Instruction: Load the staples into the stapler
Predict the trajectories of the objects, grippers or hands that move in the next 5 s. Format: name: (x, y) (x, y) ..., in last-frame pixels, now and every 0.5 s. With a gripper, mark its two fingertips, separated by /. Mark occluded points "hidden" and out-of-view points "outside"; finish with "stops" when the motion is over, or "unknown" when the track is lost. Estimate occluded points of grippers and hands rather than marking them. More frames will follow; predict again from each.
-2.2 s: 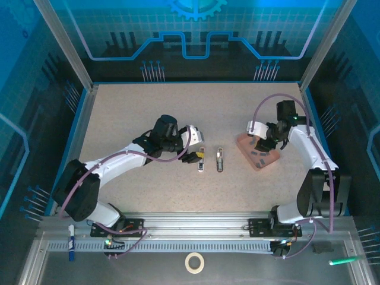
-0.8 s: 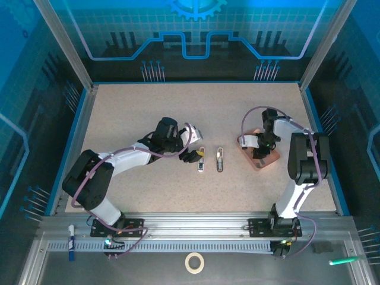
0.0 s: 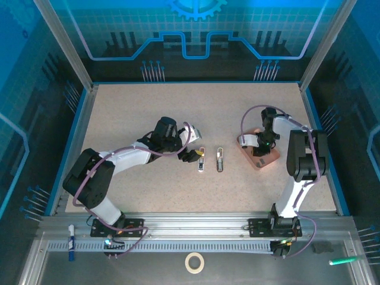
strip of staples: (254, 153) hidden hidden hidden hidden hidden hidden (235, 186) stops
robot's left gripper: (196, 139)/(201, 153) (196, 138)/(202, 152) (193, 132)/(201, 146) (183, 137)/(193, 150) (178, 141)/(190, 154) stops
robot's right gripper: (254, 154)/(253, 151) (253, 152)/(253, 150) (249, 136)/(250, 133) (231, 160)/(233, 158) (233, 177)/(236, 177) (234, 184)/(237, 185) (232, 185)/(239, 186) (233, 181)/(240, 181) (231, 184)/(238, 184) stops

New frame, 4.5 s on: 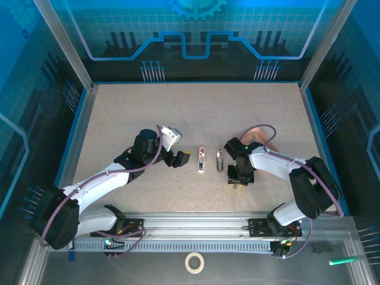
robot's left gripper: (178, 141)/(190, 153) (178, 141)/(190, 153) (178, 141)/(190, 153) (179, 142)/(190, 154) (179, 142)/(190, 154) (177, 142)/(190, 152) (164, 135)/(182, 140) (161, 143)/(179, 144) (161, 146)/(179, 146) (161, 147)/(179, 147) (160, 154)/(178, 152)
robot's right gripper: (233, 183)/(238, 184) (233, 185)/(238, 185) (233, 184)/(238, 185) (234, 184)/(238, 185) (234, 178)/(236, 179) (222, 168)/(224, 168) (212, 164)/(214, 164) (199, 161)/(201, 161) (199, 162)/(201, 163) (200, 161)/(202, 162) (199, 159)/(201, 160)

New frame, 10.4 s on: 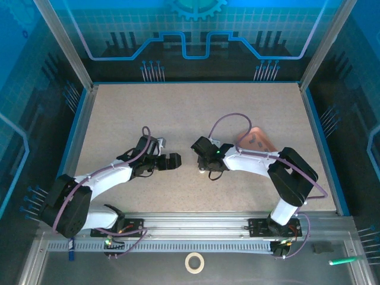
robot's left gripper: (162, 163)/(179, 161) (162, 163)/(179, 161) (163, 162)/(180, 160) (175, 148)/(189, 148) (197, 143)/(208, 143) (204, 146)/(212, 149) (207, 149)/(213, 153) (206, 151)/(211, 157) (206, 160)/(210, 167) (199, 151)/(208, 157) (193, 158)/(202, 157)
robot's right gripper: (204, 163)/(209, 163) (204, 164)/(208, 164) (203, 164)/(208, 165) (210, 158)/(218, 160) (219, 159)/(226, 161) (224, 162)/(230, 164) (224, 163)/(231, 165) (224, 163)/(230, 165) (222, 163)/(228, 165) (218, 164)/(224, 166) (214, 161)/(220, 162)

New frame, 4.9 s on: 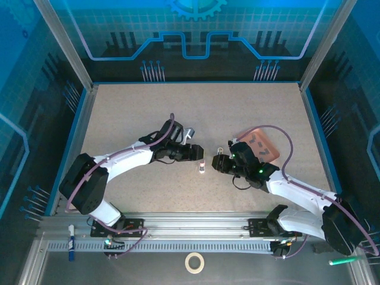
robot's left gripper: (193, 157)/(203, 156) (194, 166)/(202, 163) (196, 168)/(202, 165) (198, 168)/(203, 166) (195, 168)/(202, 166) (188, 166)/(199, 163) (181, 165)/(192, 162) (179, 166)/(191, 164) (181, 163)/(193, 160) (184, 158)/(196, 156) (184, 158)/(196, 156)
robot's right gripper: (214, 160)/(220, 162) (213, 161)/(220, 163) (214, 164)/(221, 165) (215, 164)/(222, 166) (215, 165)/(222, 166) (211, 162)/(217, 164) (203, 159)/(210, 161) (203, 167)/(206, 167) (206, 159)/(212, 160) (205, 162)/(213, 163) (202, 167)/(208, 169)

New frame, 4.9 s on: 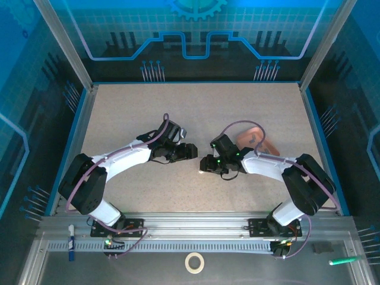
robot's left gripper: (184, 158)/(196, 156) (183, 160)/(195, 158) (186, 165)/(196, 162) (186, 165)/(196, 162) (191, 154)/(201, 152) (214, 142)/(224, 141) (221, 145)/(229, 144) (226, 146)/(233, 146) (228, 152)/(235, 153) (228, 154)/(235, 155) (213, 151)/(222, 152)
robot's right gripper: (202, 167)/(209, 169) (202, 169)/(208, 170) (201, 168)/(206, 169) (203, 163)/(209, 164) (210, 156)/(217, 158) (229, 167)/(236, 169) (228, 172)/(234, 175) (228, 172)/(234, 175) (229, 172)/(235, 175) (229, 169)/(235, 173) (227, 163)/(234, 166)

